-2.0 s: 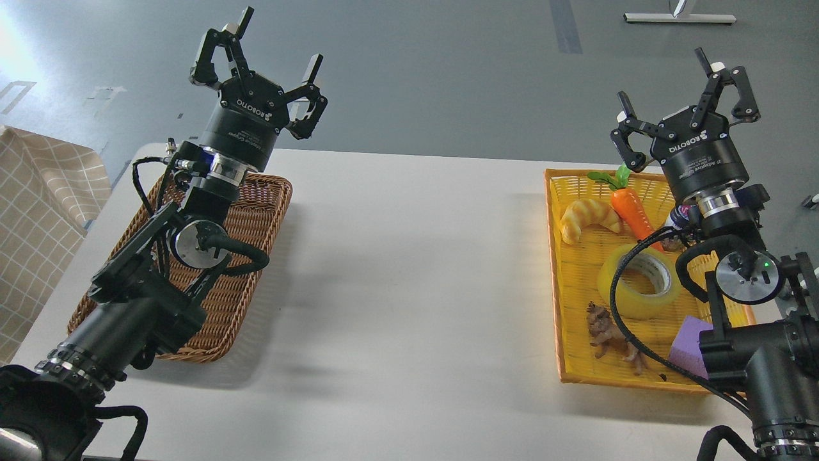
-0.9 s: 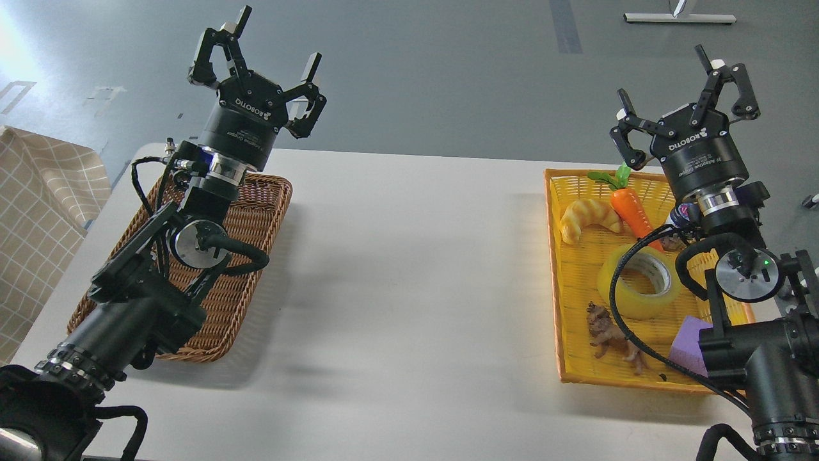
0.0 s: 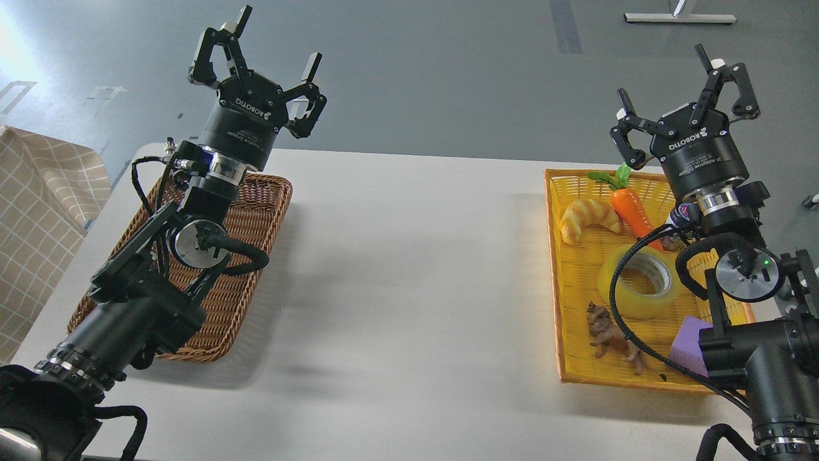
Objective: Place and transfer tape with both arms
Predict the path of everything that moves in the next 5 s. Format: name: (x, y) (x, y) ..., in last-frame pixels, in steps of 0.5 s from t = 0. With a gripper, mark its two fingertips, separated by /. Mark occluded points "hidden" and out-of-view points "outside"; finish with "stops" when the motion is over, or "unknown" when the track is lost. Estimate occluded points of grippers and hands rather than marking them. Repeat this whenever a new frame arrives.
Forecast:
robot's left gripper: (246, 11)/(311, 52) (246, 11)/(311, 52) (246, 10)/(311, 52) (245, 6)/(311, 49) (245, 4)/(310, 47) (245, 0)/(311, 43) outside/(307, 42) outside/(302, 40) stops
robot's right gripper: (700, 47)/(628, 86) (701, 44)/(628, 84) (699, 45)/(626, 85) (684, 49)/(631, 105) (654, 40)/(637, 101) (644, 94)/(666, 132) (636, 177)/(679, 192) (648, 231)/(701, 221) (650, 263)/(699, 255) (644, 268)/(689, 261) (645, 272)/(679, 267)

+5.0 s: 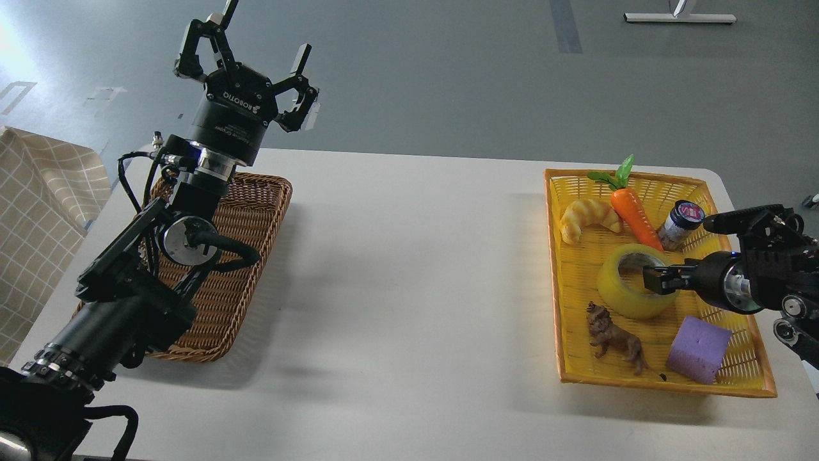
yellow tape roll: (639, 280) (639, 280) (631, 268) (626, 203) (587, 135) (479, 179) (431, 224) (413, 250) (414, 266) stops
robot's right gripper: (645, 273)/(679, 268) (649, 274)/(675, 270) (657, 263)/(657, 263) (659, 201)/(659, 201) (606, 118)/(606, 118) (502, 166)/(502, 166) (451, 211)/(451, 211) (437, 238)/(437, 238) (434, 255)/(434, 255) (423, 263)/(460, 250) (404, 248)/(449, 234)

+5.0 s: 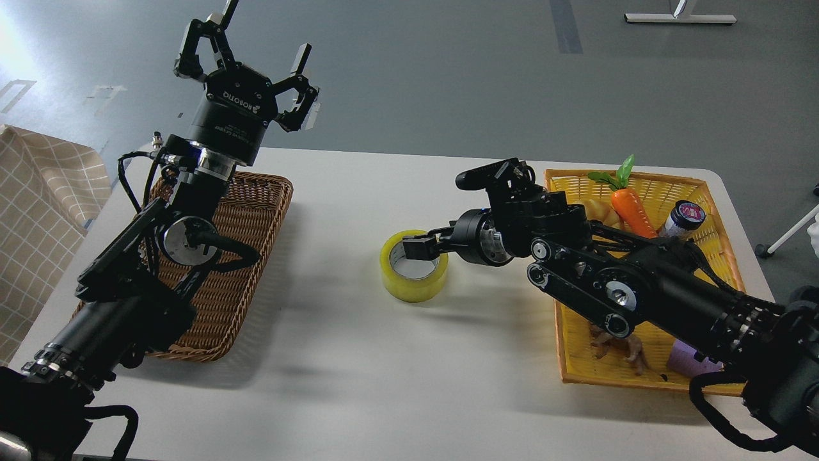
robot's left gripper: (233, 1)/(300, 43) (230, 0)/(298, 44) outside/(294, 35) outside/(289, 35) outside/(292, 34) outside/(292, 40) outside/(311, 38) (359, 28)/(362, 67) (402, 108)/(374, 114) (383, 155)/(345, 141) (394, 217)/(358, 188)
robot's right gripper: (405, 247)/(449, 233) (441, 189)/(488, 175) (533, 37)/(555, 76) outside/(653, 25) (790, 7)/(692, 41) (777, 37)/(684, 69) (776, 45)/(684, 75) (775, 53)/(684, 82) (774, 56)/(684, 85) (772, 65)/(683, 93) (770, 76)/(682, 103)

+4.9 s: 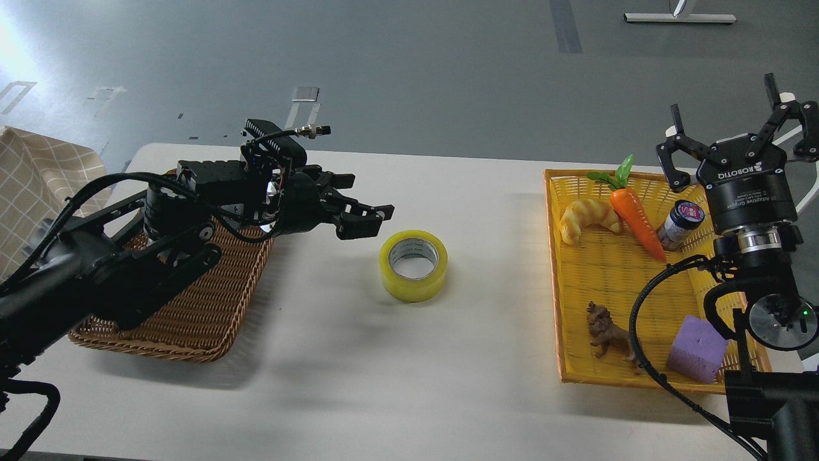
yellow tape roll: (413, 265) (413, 265) (413, 265) (413, 265) (413, 265) (413, 265) (413, 265) (428, 268) (424, 186) (354, 138) (278, 145)
robot's left gripper: (390, 209)/(354, 181) (401, 230)/(365, 201) (406, 238)/(369, 211) (410, 242)/(373, 218) (418, 248)/(380, 226) (411, 255)/(385, 239) (402, 246)/(392, 240) (413, 245)/(413, 245) (406, 166)/(406, 166) (341, 114)/(341, 114) (250, 117)/(250, 117)

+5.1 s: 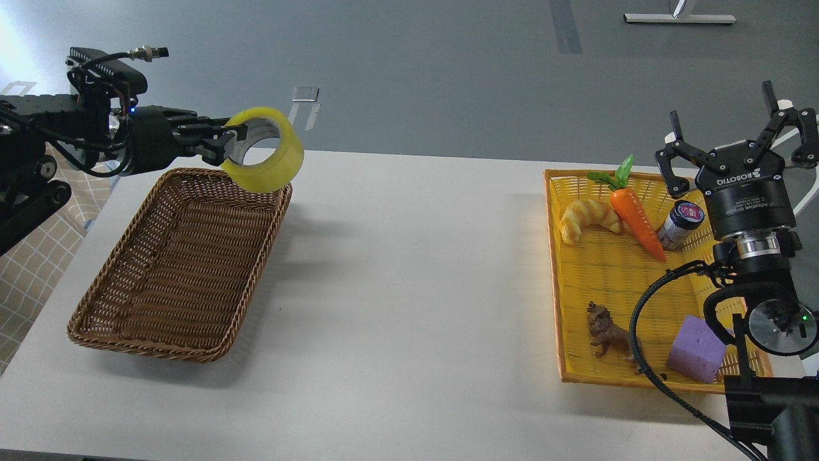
yellow tape roll: (261, 150) (220, 205) (193, 240) (187, 254) stops
robot's left gripper: (236, 132)/(236, 132) (198, 185)/(198, 185) (172, 223)/(172, 223) (164, 236)/(164, 236) (167, 237)/(165, 236) (181, 242)/(147, 228) (199, 128)/(161, 125) outside outside outside/(330, 10) outside/(347, 5)
robot's right gripper: (768, 83)/(682, 110) (768, 84)/(682, 111) (767, 85)/(681, 111) (765, 92)/(680, 117) (766, 91)/(681, 117) (766, 92)/(681, 117) (767, 89)/(681, 115) (770, 79)/(683, 106) (769, 54)/(680, 84) (752, 35)/(666, 69) (749, 29)/(664, 63)

